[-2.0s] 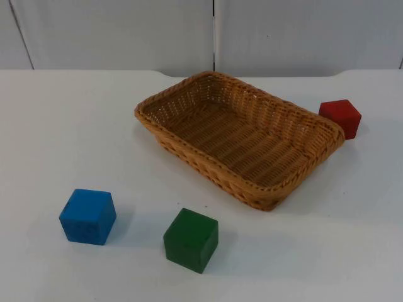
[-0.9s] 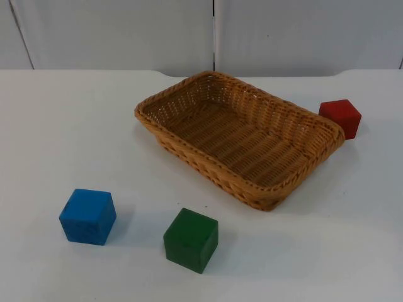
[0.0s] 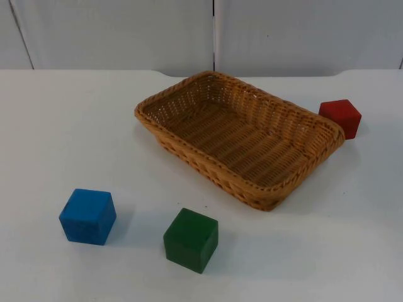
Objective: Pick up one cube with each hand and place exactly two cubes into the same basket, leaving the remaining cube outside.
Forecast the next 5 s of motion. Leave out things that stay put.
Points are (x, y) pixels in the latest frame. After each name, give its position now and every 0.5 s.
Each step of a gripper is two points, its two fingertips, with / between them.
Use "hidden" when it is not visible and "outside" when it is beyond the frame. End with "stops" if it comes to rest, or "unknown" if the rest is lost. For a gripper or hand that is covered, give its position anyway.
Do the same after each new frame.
robot's left gripper: outside outside outside outside outside/(15, 142) outside/(42, 141) (30, 153)/(84, 155) (55, 177)/(105, 183) (57, 198)/(106, 204) (63, 213)/(111, 219) (63, 212)/(111, 218)
robot's right gripper: outside outside outside (380, 80)/outside (258, 162)/(283, 123) (222, 182)/(244, 140) (213, 200)/(233, 159) (187, 236)/(207, 191) (183, 247)/(203, 203) (191, 275)/(209, 231) (193, 274)/(209, 236)

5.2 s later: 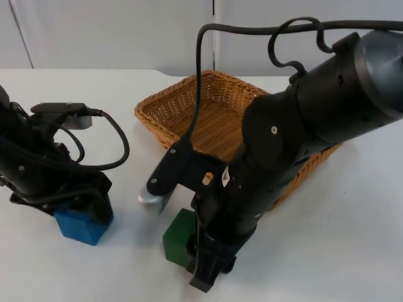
blue cube: (84, 217) (79, 196) (51, 134) (42, 115) (52, 107) (64, 99) (77, 90) (134, 78) (161, 85) (179, 97) (185, 111)
green cube: (190, 240) (184, 208) (187, 157) (188, 131) (210, 112) (238, 93) (265, 74) (271, 71) (268, 97) (264, 124) (263, 127)
robot's left gripper: (69, 213)/(105, 217) (74, 201)/(102, 202) (44, 132)/(75, 134) (38, 118)/(70, 120) (38, 118)/(70, 120) (45, 109)/(76, 110) (80, 93)/(109, 90) (138, 79)/(165, 78) (155, 84)/(179, 83) (180, 101)/(202, 101) (186, 123)/(208, 123)
robot's right gripper: (195, 269)/(207, 240) (188, 239)/(201, 210) (192, 189)/(208, 160) (195, 162)/(212, 132) (194, 159)/(211, 129) (211, 141)/(230, 115) (271, 102)/(293, 85) (273, 95)/(295, 79) (254, 116)/(274, 103) (259, 147)/(278, 135) (259, 148)/(276, 135)

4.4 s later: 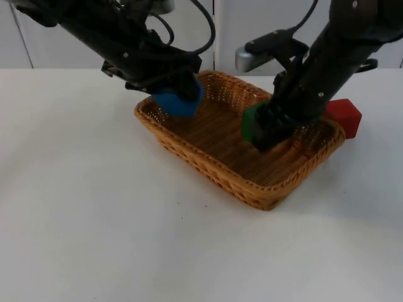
blue cube: (178, 94) (184, 108) (190, 121) (199, 125) (209, 126) stops
green cube: (264, 124) (263, 126) (263, 129) (263, 136) (264, 144) stops
robot's left gripper: (175, 96)/(198, 95) (186, 124)/(207, 124) (187, 121)/(209, 121) (186, 120)/(217, 118) (185, 37)/(219, 34) outside outside outside outside outside outside
robot's right gripper: (260, 145)/(279, 133) (259, 148)/(277, 135) (259, 149)/(277, 136) (257, 147)/(280, 130) (264, 68)/(292, 51) outside outside outside outside outside outside

